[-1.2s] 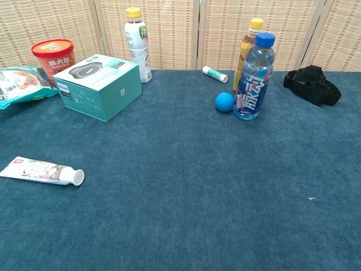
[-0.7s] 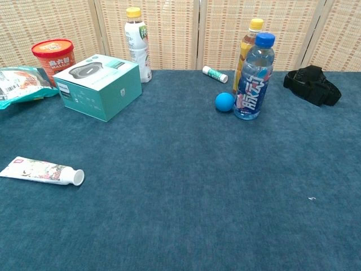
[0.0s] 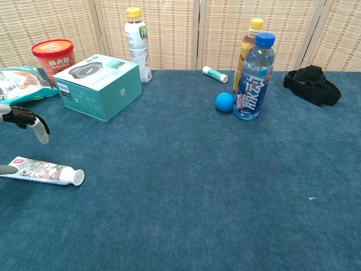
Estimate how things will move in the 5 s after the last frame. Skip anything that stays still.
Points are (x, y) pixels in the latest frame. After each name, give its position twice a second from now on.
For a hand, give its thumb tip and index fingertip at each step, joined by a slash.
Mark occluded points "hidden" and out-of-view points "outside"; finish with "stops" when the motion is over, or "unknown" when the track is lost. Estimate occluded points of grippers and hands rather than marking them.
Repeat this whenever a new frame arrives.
white floral toothpaste tube: (43, 172) (43, 172) (43, 171) (43, 169) (45, 159) (46, 121) (69, 93) (89, 75) (100, 68) stops
left robot hand: (16, 170)/(45, 142) (23, 181)/(47, 156) (31, 181)/(51, 161) (33, 177)/(48, 160) (38, 165)/(48, 150) (41, 128)/(47, 111) (62, 100)/(70, 80) (80, 84)/(87, 62) (91, 76)/(97, 54) (95, 72)/(100, 52) (95, 72)/(100, 52)
right robot hand: outside outside outside outside outside outside outside (278, 30)/(251, 3) (213, 44)/(182, 17) (186, 59)/(158, 34) (178, 69)/(152, 45)

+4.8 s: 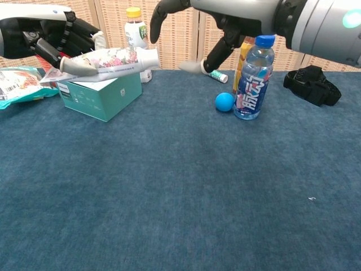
white floral toothpaste tube: (102, 66) (101, 67) (98, 67) (96, 64) (93, 59) (91, 55) (88, 57) (82, 89) (80, 125) (75, 154) (75, 154)
left robot hand: (95, 72)/(100, 51) (95, 73)/(100, 53) (94, 72)/(99, 53) (93, 65)/(97, 49) (90, 59)/(93, 45) (89, 54)/(92, 41) (86, 56)/(89, 43) (80, 89)/(85, 73) (70, 110)/(85, 103) (46, 93)/(74, 76) outside
right robot hand: (180, 66)/(153, 42) (175, 74)/(149, 51) (175, 80)/(149, 58) (180, 86)/(153, 64) (185, 91)/(160, 71) (184, 94)/(161, 74) (183, 91)/(159, 71) (215, 56)/(190, 33) (274, 30)/(249, 5) (333, 25)/(307, 1) outside

